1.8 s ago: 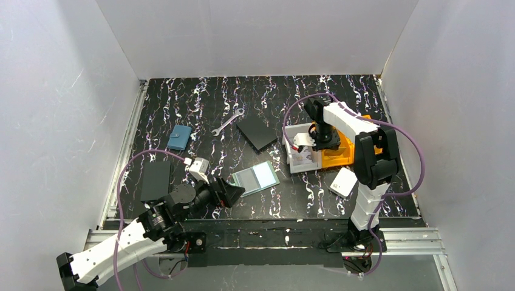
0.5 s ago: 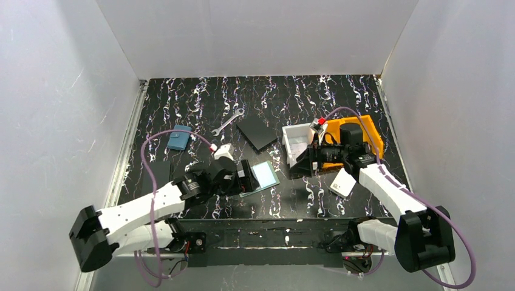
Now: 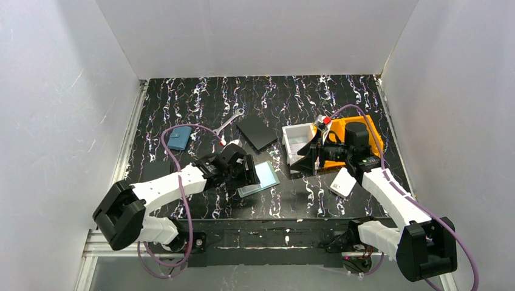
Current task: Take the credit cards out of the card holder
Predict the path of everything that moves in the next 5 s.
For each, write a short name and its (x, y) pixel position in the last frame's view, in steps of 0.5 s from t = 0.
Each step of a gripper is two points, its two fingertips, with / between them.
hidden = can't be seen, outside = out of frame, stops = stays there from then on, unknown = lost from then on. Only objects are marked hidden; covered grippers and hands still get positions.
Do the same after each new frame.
robot's left gripper: (243, 185)/(258, 181) (242, 185)/(257, 181) (242, 186)/(256, 182) (244, 185)/(257, 181) (245, 184)/(259, 178) (245, 185)/(259, 179) (244, 186)/(257, 180) (245, 186)/(258, 180) (248, 184)/(258, 179) (251, 181)/(261, 176) (253, 180)/(263, 175)
robot's right gripper: (290, 166)/(297, 153) (290, 166)/(297, 152) (290, 166)/(297, 153) (290, 166)/(297, 153) (290, 166)/(297, 153) (290, 166)/(297, 153) (290, 166)/(297, 153) (290, 166)/(297, 153) (290, 166)/(297, 153) (287, 170)/(293, 157) (276, 165)/(277, 164)

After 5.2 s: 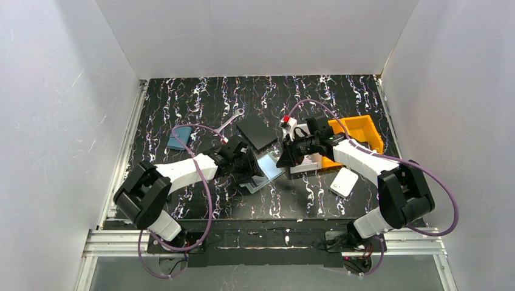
black credit card: (253, 178) (254, 176) (255, 175) (255, 175) (255, 175) (255, 175) (256, 174) (256, 173) (257, 172) (258, 172) (260, 169)
robot's left gripper: (252, 179)/(262, 174) (260, 168)/(269, 162) (264, 166)/(273, 160) (263, 165)/(271, 158) (263, 167)/(271, 159) (264, 168)/(272, 160) (265, 167)/(272, 159) (263, 167)/(271, 159) (252, 166)/(258, 160) (254, 165)/(258, 161) (257, 168)/(261, 164)
robot's right gripper: (276, 165)/(277, 164) (276, 163)/(278, 160) (278, 162)/(281, 159) (271, 175)/(276, 166) (267, 173)/(275, 163) (266, 168)/(273, 161) (266, 170)/(273, 164) (271, 170)/(271, 170) (268, 167)/(268, 167) stops

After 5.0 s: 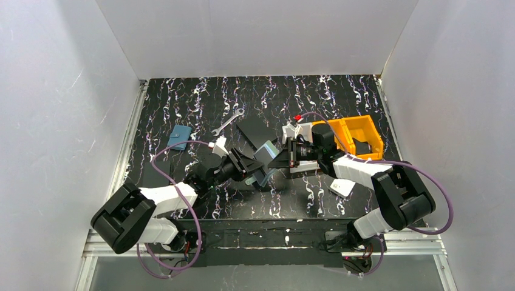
black credit card: (260, 169) (260, 168) (261, 168) (263, 167) (266, 166) (269, 165) (269, 165) (270, 166) (270, 165) (270, 167) (267, 171)
robot's left gripper: (258, 167)/(262, 163) (260, 163)/(263, 159) (264, 161)/(265, 160) (267, 166)/(267, 166) (268, 167)/(268, 167) (267, 167)/(268, 167) (267, 168)/(268, 168) (267, 169)/(268, 169) (268, 168)/(268, 168) (262, 174)/(262, 173) (261, 176)/(261, 176)
robot's right gripper: (268, 165)/(268, 165) (268, 164)/(268, 164) (270, 163)/(270, 163) (271, 165)/(273, 165) (273, 163)/(273, 163) (273, 163)/(273, 163) (274, 162)/(275, 162) (275, 161)/(275, 161) (275, 160)/(275, 160) (277, 161)/(279, 156) (273, 170)/(274, 165)

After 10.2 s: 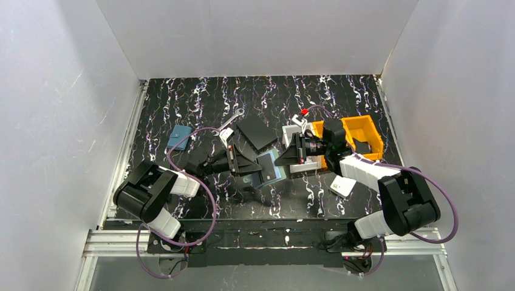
light green card holder: (268, 169) (267, 169) (265, 171) (263, 180) (261, 187) stops
black credit card: (266, 168) (266, 168) (263, 171) (261, 179) (259, 186) (257, 185) (255, 184) (254, 183) (257, 178) (264, 175) (274, 157)
robot's left gripper: (262, 168)/(262, 167) (262, 168)/(262, 168) (257, 172)/(257, 172) (255, 182)/(256, 182) (255, 187)/(255, 186) (252, 189)/(252, 189) (249, 189)/(249, 188) (248, 186)/(248, 185) (255, 180)/(255, 180) (256, 172)/(257, 171) (259, 157)/(260, 158)
robot's right gripper: (274, 162)/(274, 162) (274, 162)/(274, 162) (274, 163)/(274, 163) (271, 175)/(271, 175) (273, 178)/(273, 178) (273, 178)/(273, 178) (272, 176)/(275, 175) (269, 181)/(274, 172) (264, 177)/(265, 171) (267, 163)/(267, 163) (286, 129)/(286, 129)

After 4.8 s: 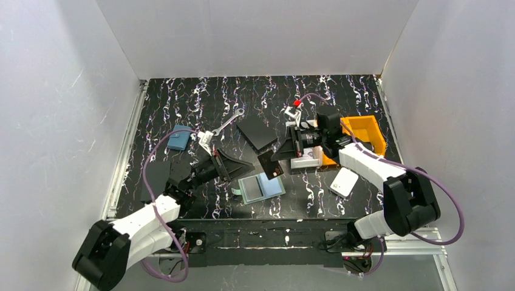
black credit card: (270, 165) (282, 142) (288, 133) (285, 138) (277, 149) (276, 165) (276, 178) (306, 156) (331, 140) (344, 142) (357, 144)
robot's left gripper: (252, 165)/(254, 166) (266, 155)/(268, 155) (284, 142)/(287, 139) (288, 144)/(288, 143) (267, 167)/(267, 167) (266, 183)/(266, 184) (268, 182)/(268, 183) (250, 165)/(264, 183) (222, 171)/(239, 189) stops
robot's right gripper: (270, 158)/(270, 158) (291, 124)/(291, 124) (293, 128)/(293, 128) (294, 132)/(295, 135) (297, 151)/(301, 135) (287, 167)/(283, 147) (278, 174)/(277, 170) (286, 167)/(286, 167) (382, 131)/(382, 131) (379, 132)/(379, 132) (365, 135)/(365, 135)

